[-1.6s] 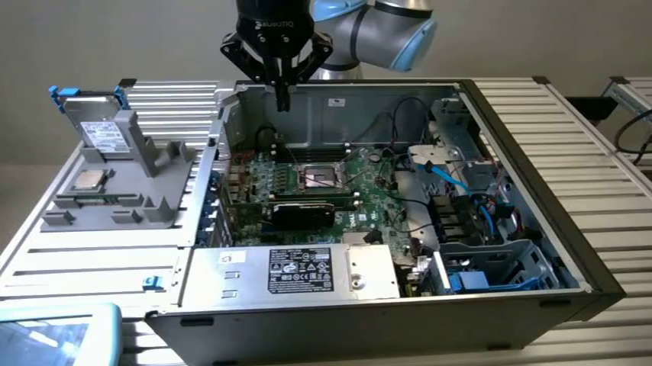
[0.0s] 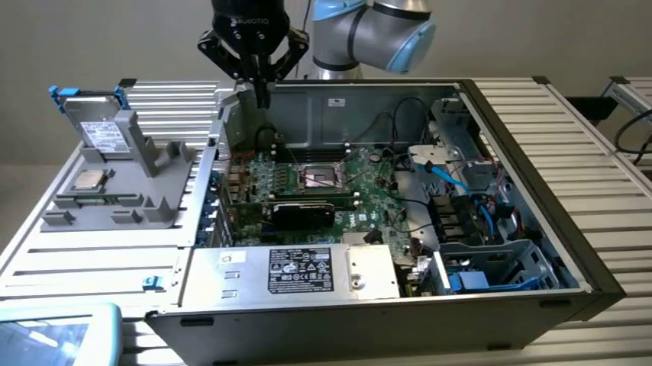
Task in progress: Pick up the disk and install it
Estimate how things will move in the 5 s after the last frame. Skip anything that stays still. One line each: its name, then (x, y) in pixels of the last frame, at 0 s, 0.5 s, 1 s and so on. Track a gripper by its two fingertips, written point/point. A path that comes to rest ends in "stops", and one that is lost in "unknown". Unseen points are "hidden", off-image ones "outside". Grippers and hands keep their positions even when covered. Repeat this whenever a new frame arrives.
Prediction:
gripper: (266, 106)/(265, 106) (253, 104)/(253, 104) (237, 103)/(237, 103) (221, 102)/(221, 102) (205, 102)/(205, 102) (189, 101)/(188, 101) (175, 101)/(174, 101) (162, 100)/(162, 100) (153, 100)/(153, 100) (139, 99)/(139, 99) (129, 97)/(129, 97)

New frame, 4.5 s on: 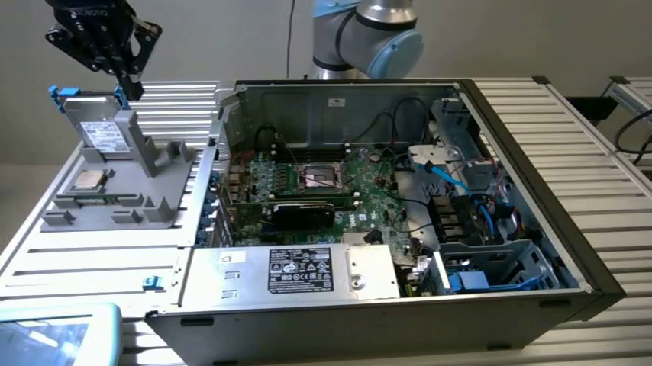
gripper: (139, 99)/(139, 99) (129, 97)/(129, 97) (123, 94)/(122, 94) (116, 92)/(115, 92) (110, 88)/(110, 88) (104, 85)/(104, 85) (98, 83)/(98, 83) (88, 81)/(88, 81) (78, 78)/(78, 77) (72, 74)/(71, 74) (66, 70)/(66, 70)

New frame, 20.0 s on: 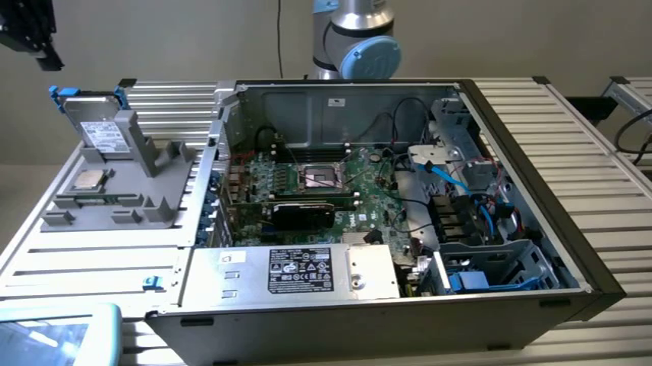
gripper: (57, 72)/(56, 73) (59, 68)/(53, 76) (61, 64)/(48, 80) (65, 67)/(49, 86) (66, 72)/(50, 90) (69, 74)/(53, 91) (73, 77)/(58, 94) (75, 81)/(60, 99) (78, 86)/(63, 104) (80, 90)/(66, 108) (83, 95)/(69, 113)

